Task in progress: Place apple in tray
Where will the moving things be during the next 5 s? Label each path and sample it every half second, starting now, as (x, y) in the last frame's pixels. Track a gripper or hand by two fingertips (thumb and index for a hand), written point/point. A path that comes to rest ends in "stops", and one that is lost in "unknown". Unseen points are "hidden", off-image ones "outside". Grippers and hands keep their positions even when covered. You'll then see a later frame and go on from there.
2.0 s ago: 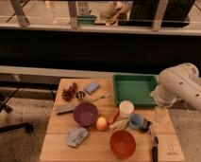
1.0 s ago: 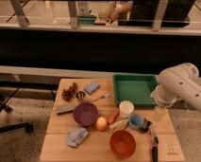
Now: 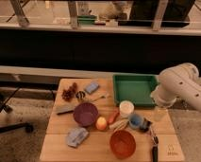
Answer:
human hand on the left: outside outside outside (107, 17)/(105, 20) (103, 22)/(101, 24) (104, 18)/(101, 20) (106, 11)/(103, 14) (109, 8)/(106, 13) (103, 9)/(99, 14) (93, 13)/(90, 16) (92, 15)/(88, 19)
robot's right gripper: (157, 119)/(151, 96) (157, 119)/(151, 96) (157, 119)/(151, 96) (153, 122)/(147, 99) (150, 127)/(144, 102) (143, 133)/(138, 107) (137, 138)/(133, 111) (130, 141)/(127, 114) (124, 142)/(122, 116) (119, 144)/(118, 118) (115, 144)/(116, 119)

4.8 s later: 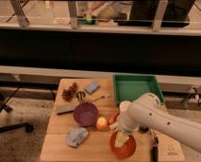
human hand on the left: (90, 15)/(87, 18) (94, 16)/(91, 19) (99, 18)/(96, 21) outside outside outside outside outside outside (106, 6)/(103, 9) (98, 10)/(95, 13)
robot's right gripper: (117, 144)/(117, 119) (111, 143)/(112, 118) (107, 142)/(109, 118) (105, 141)/(109, 117) (105, 139)/(109, 116) (102, 138)/(106, 115) (100, 138)/(104, 115) (100, 136)/(104, 114) (101, 134)/(105, 112) (100, 134)/(103, 113) (99, 134)/(102, 113)

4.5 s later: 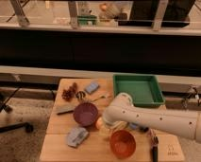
red-yellow apple: (101, 123) (101, 124) (101, 125) (101, 125) (102, 125) (102, 125) (102, 121) (101, 117) (100, 113) (100, 109) (102, 105)
human hand on the left: (106, 6)/(103, 9) (98, 10)/(95, 13) (89, 15)/(86, 17) (80, 19)/(77, 21) (84, 17)/(81, 19) (88, 14)/(84, 17) (92, 19)/(89, 21) (96, 23)/(94, 25) (94, 23)/(90, 25) (93, 21)/(90, 23) (98, 14)/(94, 16)
robot's right gripper: (100, 134)/(103, 113) (99, 134)/(102, 113) (99, 133)/(102, 115) (99, 127)/(100, 121) (101, 125)/(102, 123) (102, 124)/(102, 121) (102, 122)/(102, 119) (101, 116)/(101, 114) (100, 111)/(100, 108) (100, 108)/(100, 105) (102, 103)/(103, 101)

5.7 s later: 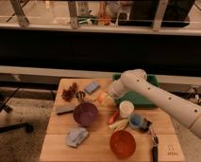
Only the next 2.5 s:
red-yellow apple: (103, 98) (107, 93) (112, 88) (114, 86) (118, 86) (119, 87)
human hand on the left: (104, 18)/(101, 21) (94, 13)/(91, 15) (90, 15)/(88, 17) (89, 3)/(86, 5) (97, 10)/(94, 12) (105, 23)/(100, 25)
human hand on the right: (121, 3)/(122, 5) (105, 11)/(105, 15) (102, 15)/(102, 19) (106, 12)/(107, 15) (111, 17)/(112, 21) (111, 18)/(112, 22)
robot's right gripper: (103, 97)/(104, 95) (107, 92)/(108, 90) (112, 88)/(113, 85) (114, 86)/(115, 84) (117, 85)/(118, 83) (118, 86)/(119, 84)

